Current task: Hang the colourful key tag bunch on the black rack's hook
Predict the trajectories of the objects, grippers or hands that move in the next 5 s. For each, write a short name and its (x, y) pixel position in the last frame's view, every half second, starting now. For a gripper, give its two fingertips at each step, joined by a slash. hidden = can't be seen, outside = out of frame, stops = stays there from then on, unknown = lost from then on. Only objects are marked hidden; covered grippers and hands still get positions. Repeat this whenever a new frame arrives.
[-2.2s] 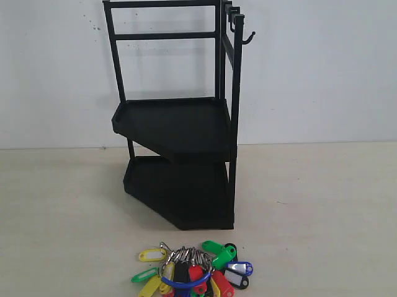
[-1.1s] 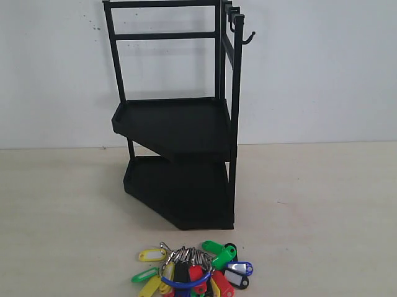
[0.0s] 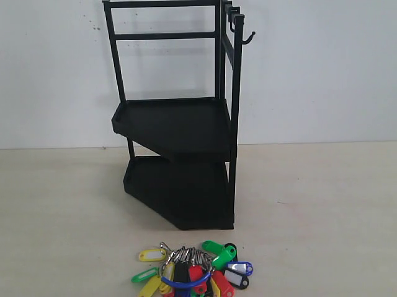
robot's right gripper: outside outside outside (382, 144)/(382, 144) (240, 230)/(240, 230) outside/(177, 264) outside/(169, 271) (189, 295)/(194, 259) outside/(180, 268) outside/(181, 284) outside/(178, 286)

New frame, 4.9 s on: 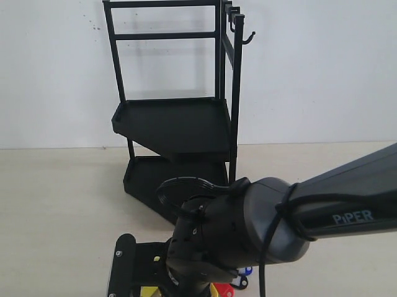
colourful key tag bunch: (191, 275) (191, 276) (189, 275) (174, 250) (215, 183) (349, 92) (364, 80) (329, 97) (311, 107) (311, 100) (308, 84)
robot's right gripper: outside/(178, 289) outside/(176, 281) (182, 292)/(183, 288) (164, 232)/(166, 229) (166, 148)/(169, 146) outside outside (341, 30)/(345, 28) (322, 40)/(326, 38) (303, 62)/(306, 60) (313, 48)/(317, 47)

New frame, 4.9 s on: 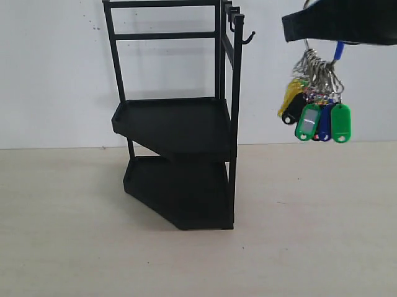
colourful key tag bunch: (316, 77) (275, 111) (277, 71) (256, 84) (261, 96) (254, 99) (248, 102) (246, 102) (243, 101) stops
robot's right gripper: (320, 21)/(323, 20) (282, 68)/(285, 67) (282, 25)/(285, 23) (257, 35)/(260, 34) (255, 55)/(258, 54) (243, 58)/(268, 49) (289, 14)/(292, 14) (357, 114)/(357, 114) (369, 151)/(370, 151) (369, 151)/(370, 151) (375, 145)/(375, 145)

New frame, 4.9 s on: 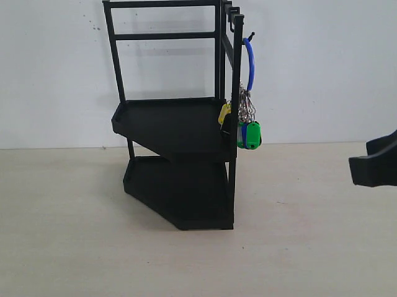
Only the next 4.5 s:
robot's right gripper: (371, 149)/(371, 149) outside outside outside outside outside outside outside outside outside

